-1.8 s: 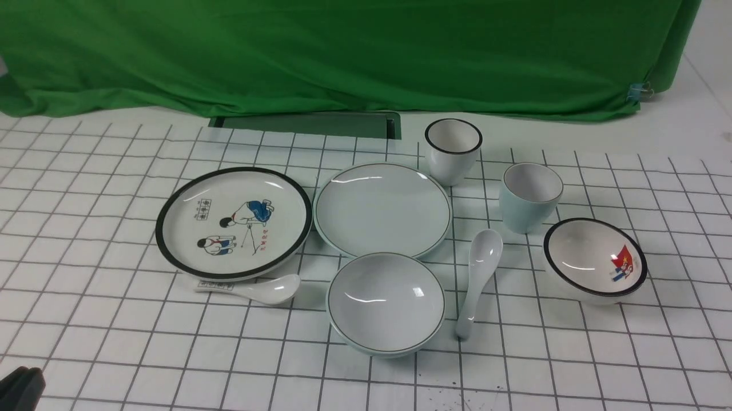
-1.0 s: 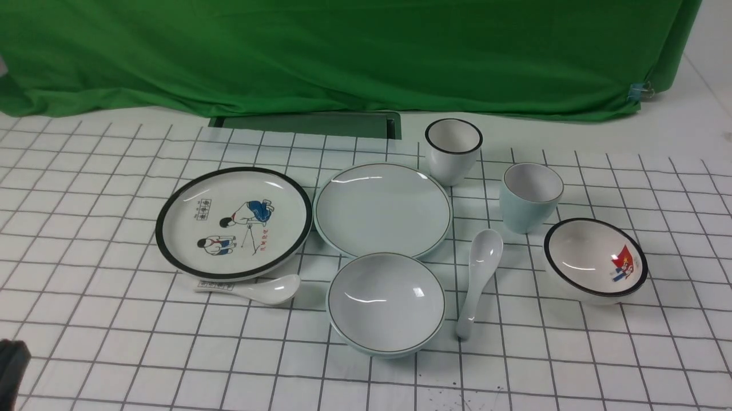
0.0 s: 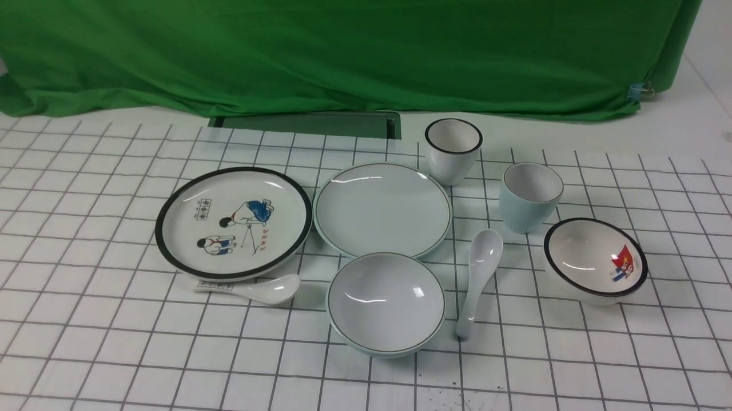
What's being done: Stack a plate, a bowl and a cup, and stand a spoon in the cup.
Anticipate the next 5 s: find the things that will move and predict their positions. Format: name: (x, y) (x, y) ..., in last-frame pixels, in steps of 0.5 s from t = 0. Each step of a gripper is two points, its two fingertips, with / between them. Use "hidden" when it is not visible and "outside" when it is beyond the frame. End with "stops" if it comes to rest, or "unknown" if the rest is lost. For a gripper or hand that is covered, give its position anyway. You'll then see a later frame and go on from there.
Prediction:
pale blue bowl: (385, 305) (385, 305) (385, 305) (385, 305) (400, 312) (397, 230) (388, 193) (382, 204) stops
pale blue cup: (530, 198) (530, 198) (530, 198) (530, 198) (530, 198) (530, 198) (530, 198) (530, 198) (528, 192) (446, 171) (393, 178)
robot's left gripper: outside (86, 212)/(89, 212) (328, 236)/(331, 236) (354, 273)/(391, 286) (357, 286)/(378, 294) (382, 214)/(384, 215) (342, 183)/(344, 183) (311, 159)/(349, 167) (212, 82)/(236, 89) (117, 267)/(117, 267) (147, 279)/(147, 279)
robot's right gripper: outside (694, 244)/(695, 244) (600, 290)/(601, 290) (602, 298)/(604, 296) (601, 298)/(604, 295) (603, 291)/(608, 288) (608, 250)/(616, 246) (571, 177)/(602, 169) (534, 194)/(549, 190) (467, 128)/(473, 125) (405, 180)/(411, 178)

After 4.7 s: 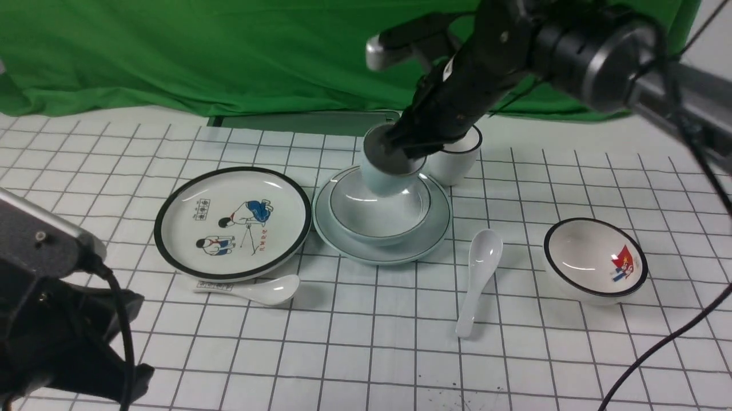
pale blue cup: (391, 159) (393, 191) (388, 188) stops
plain white ceramic spoon: (478, 280) (478, 280) (478, 280) (478, 280) (478, 280) hidden hidden hidden (361, 140) (372, 161) (373, 162)
robot's left gripper: (130, 300)/(130, 300) (148, 278)/(148, 279) (149, 285)/(149, 285) (155, 284)/(155, 284) (157, 277)/(158, 277) (157, 279)/(158, 280) (158, 279)/(158, 279) (158, 277)/(158, 277) (158, 277)/(158, 277) (153, 266)/(154, 266) (153, 263)/(154, 263)
robot's right gripper: (408, 152)/(414, 149) (407, 187)/(416, 184) (424, 124)/(453, 108) (504, 287)/(510, 280) (490, 329)/(475, 296) (473, 318)/(456, 296) (448, 308)/(444, 303) (348, 126)/(352, 121) (357, 127)/(362, 125) (362, 132)/(376, 121) (671, 120)/(673, 119)

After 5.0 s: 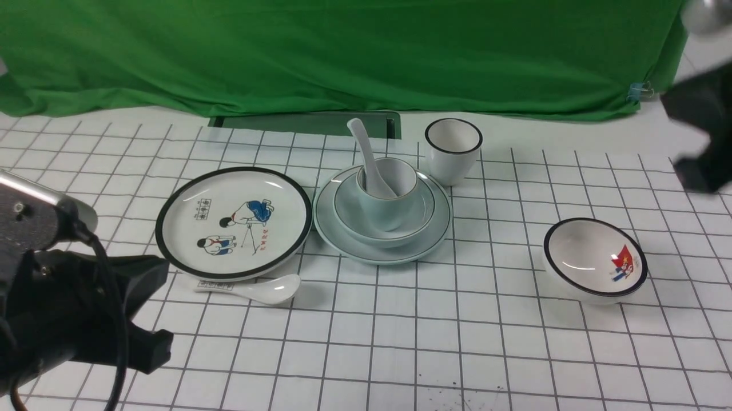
robot's left gripper: (153, 263)/(154, 263) (153, 258)/(154, 258) (154, 256)/(155, 256) (154, 255)/(155, 255) (154, 255)/(155, 255) (154, 254)/(155, 255) (97, 285)/(98, 285) (28, 374)/(29, 374) (33, 382)/(35, 382) stops
robot's right gripper: (671, 120)/(673, 119) (704, 370)/(705, 369) outside outside outside outside outside outside outside stops

